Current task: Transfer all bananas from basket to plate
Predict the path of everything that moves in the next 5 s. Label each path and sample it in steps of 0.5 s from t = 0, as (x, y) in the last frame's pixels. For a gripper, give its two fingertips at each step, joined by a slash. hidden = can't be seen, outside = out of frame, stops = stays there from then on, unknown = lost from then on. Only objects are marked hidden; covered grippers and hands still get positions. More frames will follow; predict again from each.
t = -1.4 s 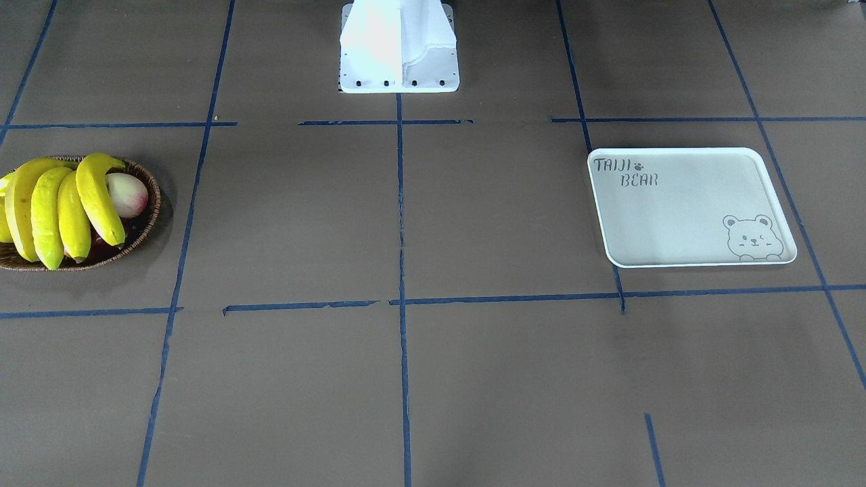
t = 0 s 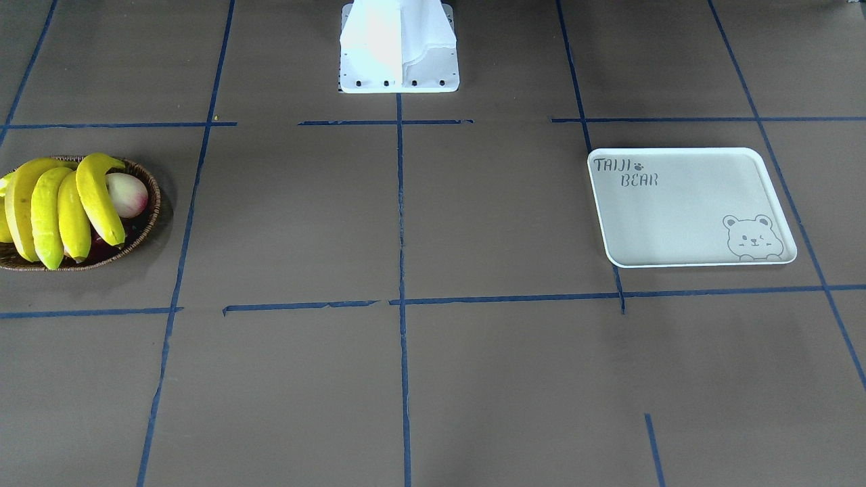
small yellow banana: (97, 196) (97, 196) (97, 196) (97, 196) (97, 196) (97, 196) (99, 197) (104, 197) (95, 196) (93, 188) (140, 187)
robot's right gripper: outside outside (29, 190)/outside (83, 161)/(34, 172) (115, 161)/(73, 171) (114, 160)/(73, 170) (111, 162)/(73, 170) (108, 167)/(79, 173) (102, 167)/(81, 171) (92, 153)/(73, 157) (130, 162)/(112, 168)

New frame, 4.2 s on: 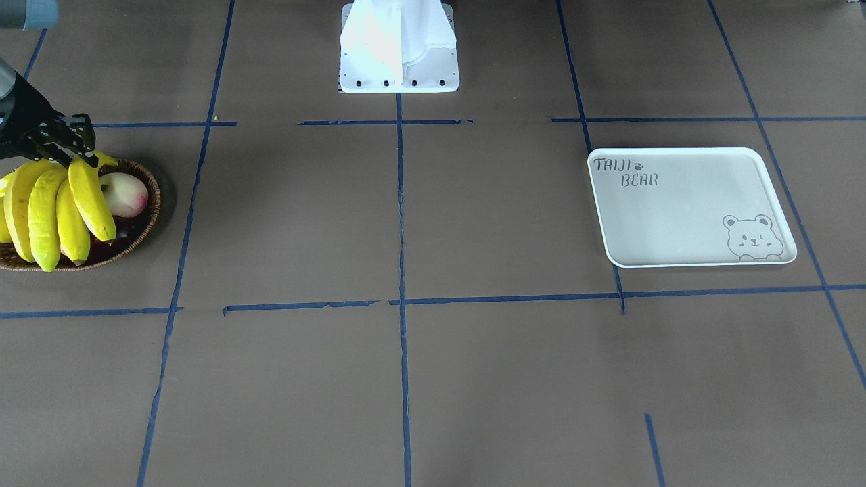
small yellow banana: (91, 195) (94, 183) (187, 193) (293, 206) (337, 192) (374, 174) (399, 163) (403, 163) (407, 162) (411, 165) (462, 173)
robot's left gripper: outside outside outside/(852, 223) (738, 252)/(701, 248) (638, 239)/(614, 235) (516, 211)/(492, 203) (446, 185)/(416, 173) (419, 175)/(388, 163) (411, 174)/(390, 166) (407, 175)/(396, 170) (426, 197)/(413, 194)
robot's right gripper: (98, 163)/(78, 167) (96, 148)/(77, 154) (183, 174)/(165, 180) (299, 169)/(281, 175) (371, 150)/(354, 157) (396, 134)/(380, 142) (406, 126)/(390, 134) (411, 122)/(394, 131) (411, 122)/(395, 131) (417, 114)/(384, 131) (417, 93)/(375, 119)

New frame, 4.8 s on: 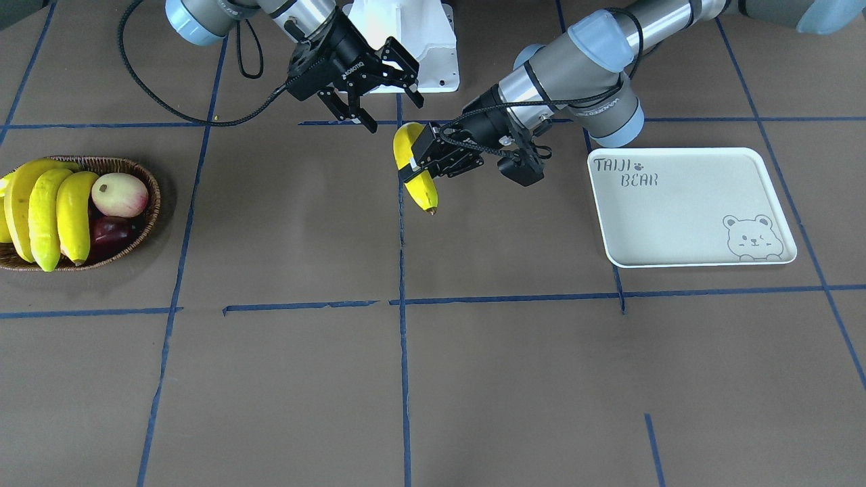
small yellow banana: (414, 166) (525, 181) (636, 196) (702, 204) (717, 204) (731, 204) (740, 204) stops
robot's left gripper: (412, 182)/(400, 177) (483, 218)/(470, 217) (634, 224)/(621, 226) (720, 225)/(706, 228) (736, 224)/(723, 227) (746, 213)/(733, 217) (742, 211)/(708, 217) (726, 219)/(694, 224) (712, 227)/(682, 234) (707, 226)/(678, 234) (705, 226)/(676, 234)
robot's right gripper: (420, 103)/(378, 126) (405, 86)/(362, 112) (355, 115)/(312, 135) (271, 148)/(229, 160) (245, 156)/(203, 166) (227, 161)/(186, 170) (191, 166)/(148, 174) (122, 164)/(73, 174) (33, 153)/outside (17, 162)/outside (39, 167)/(6, 171)

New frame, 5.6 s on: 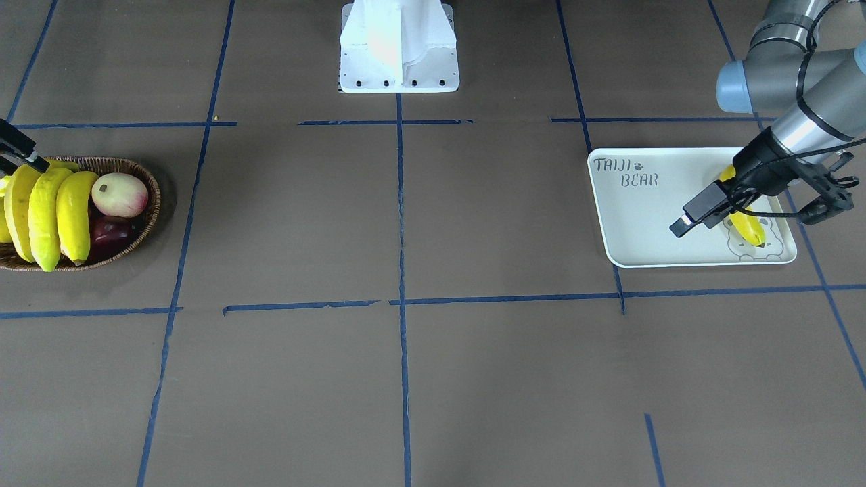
large yellow banana: (23, 204) (14, 196) (6, 188) (22, 199) (67, 230) (209, 227) (364, 214) (378, 202) (393, 190) (398, 188) (401, 188)
robot's left gripper: (703, 226)/(674, 234) (703, 226)/(674, 234) (703, 226)/(674, 234) (702, 226)/(674, 234) (686, 229)/(656, 236) (630, 231)/(599, 237) (563, 217)/(531, 220) (483, 195)/(448, 195) (425, 187)/(386, 184) (393, 200)/(364, 199) (387, 204)/(372, 204)
robot's right gripper: (49, 168)/(17, 171) (40, 170)/(26, 172) (26, 166)/(14, 168) outside (46, 165)/(32, 174) (231, 205)/(213, 214) (372, 166)/(354, 176) (396, 147)/(379, 157) (399, 140)/(382, 151) (400, 136)/(383, 147) (400, 128)/(377, 143)

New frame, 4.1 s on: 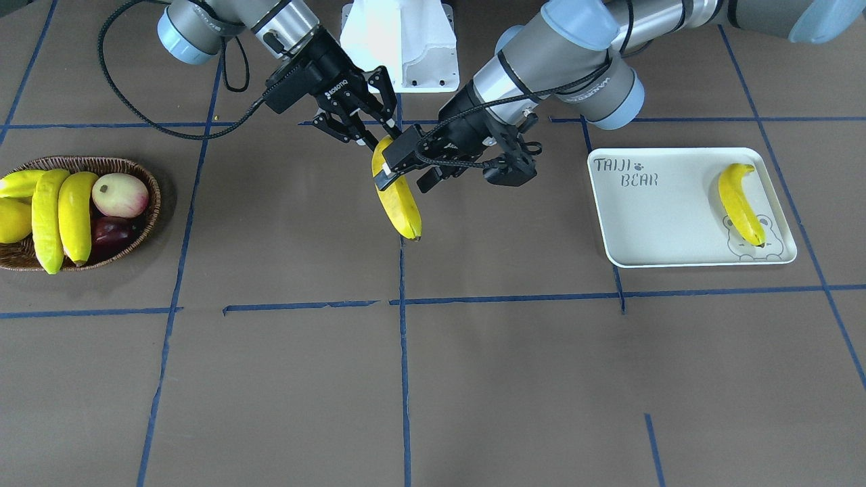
large yellow banana: (395, 188) (398, 188) (401, 188) (466, 197) (602, 217) (684, 206) (708, 205) (708, 215) stops
robot's left gripper: (418, 188)/(379, 185) (393, 200)/(364, 199) (388, 205)/(373, 205) (430, 226)/(417, 228) (586, 250)/(575, 254) (688, 225)/(676, 229) (717, 221)/(705, 225) (728, 221)/(699, 228) (708, 226)/(673, 232) (663, 233)/(628, 239) (644, 233)/(610, 239)
robot's right gripper: (400, 139)/(383, 150) (400, 136)/(383, 147) (401, 124)/(375, 142) (394, 81)/(348, 109) (350, 65)/(302, 93) (310, 79)/(262, 102) (294, 93)/(247, 112) (248, 112)/(200, 128) (135, 129)/(81, 142) (78, 145)/(23, 157) (59, 164)/(11, 173)

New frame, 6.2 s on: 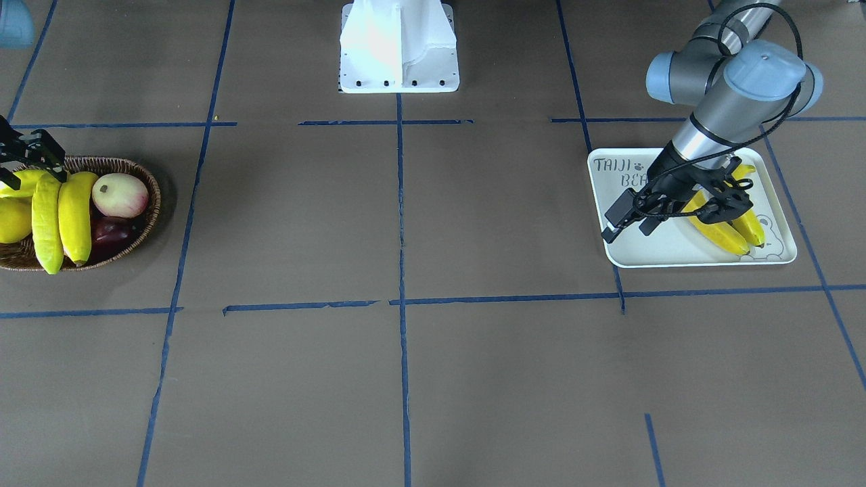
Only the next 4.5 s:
greenish-yellow banana: (47, 219) (46, 219) (46, 220) (42, 220) (21, 218) (7, 178) (121, 190) (264, 193) (359, 158) (377, 148)
robot's left gripper: (640, 234)/(605, 240) (637, 233)/(602, 240) (635, 234)/(600, 240) (634, 234)/(600, 240) (635, 234)/(600, 240) (633, 233)/(598, 239) (613, 233)/(578, 239) (556, 225)/(524, 231) (479, 193)/(443, 191) (408, 162)/(367, 154)
robot's right gripper: (66, 178)/(24, 185) (63, 178)/(22, 185) (64, 182)/(24, 189) (67, 190)/(32, 195) (49, 190)/(30, 193) outside (119, 178)/(101, 184) (318, 161)/(301, 166) (376, 130)/(360, 137) (392, 118)/(376, 125)

